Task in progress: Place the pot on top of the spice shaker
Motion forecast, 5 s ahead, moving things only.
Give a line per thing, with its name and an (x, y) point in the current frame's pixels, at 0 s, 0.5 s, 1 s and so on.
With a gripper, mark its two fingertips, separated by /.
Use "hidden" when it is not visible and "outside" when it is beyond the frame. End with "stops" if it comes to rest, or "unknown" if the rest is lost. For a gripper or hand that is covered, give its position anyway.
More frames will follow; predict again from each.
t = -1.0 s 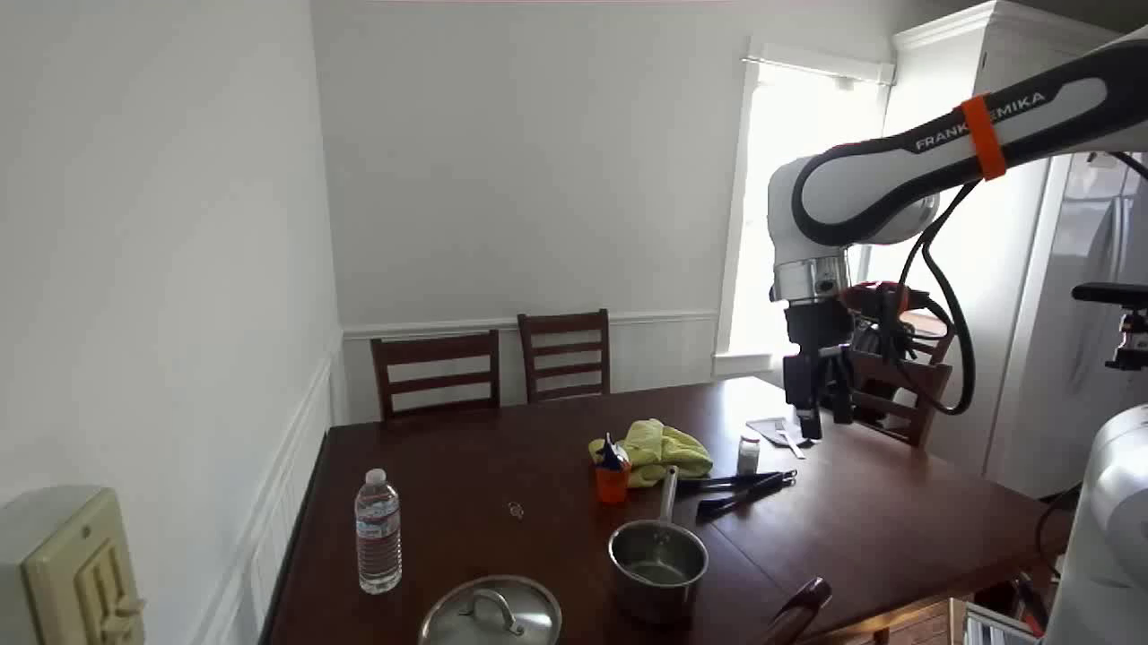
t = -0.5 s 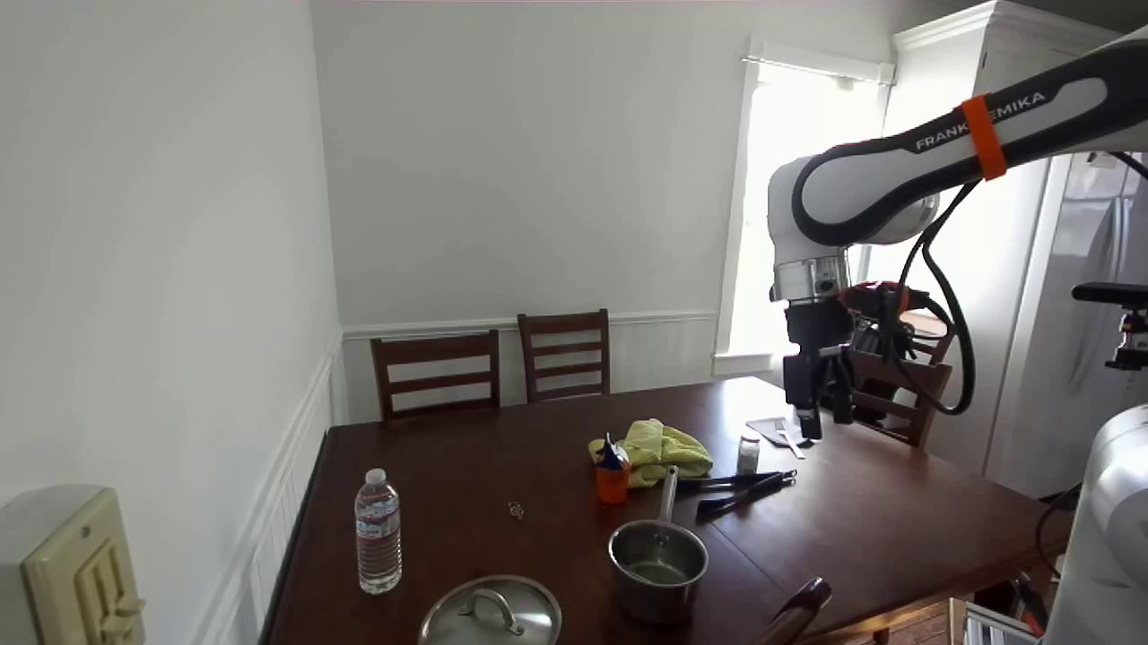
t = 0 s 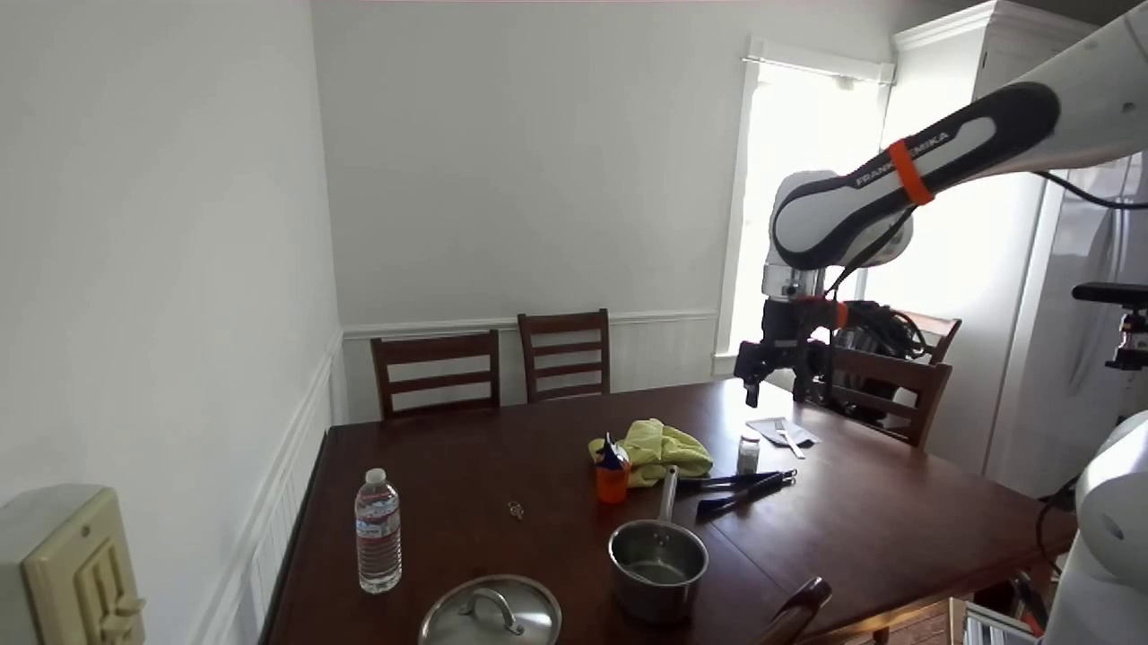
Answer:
steel pot with handle: (658, 561) (658, 561) (658, 561) (658, 561) (658, 561) (658, 561) (655, 562) (646, 554) (699, 512) (754, 485) (756, 452)
gripper: (797, 401)/(754, 406) (758, 410)/(712, 411) (741, 435)/(691, 431) (718, 516)/(669, 510) (698, 522)/(650, 513) (693, 523)/(646, 514) (665, 529)/(640, 524) (666, 520)/(652, 517) (734, 474)/(720, 469) (794, 459)/(782, 454) (801, 434)/(791, 428)

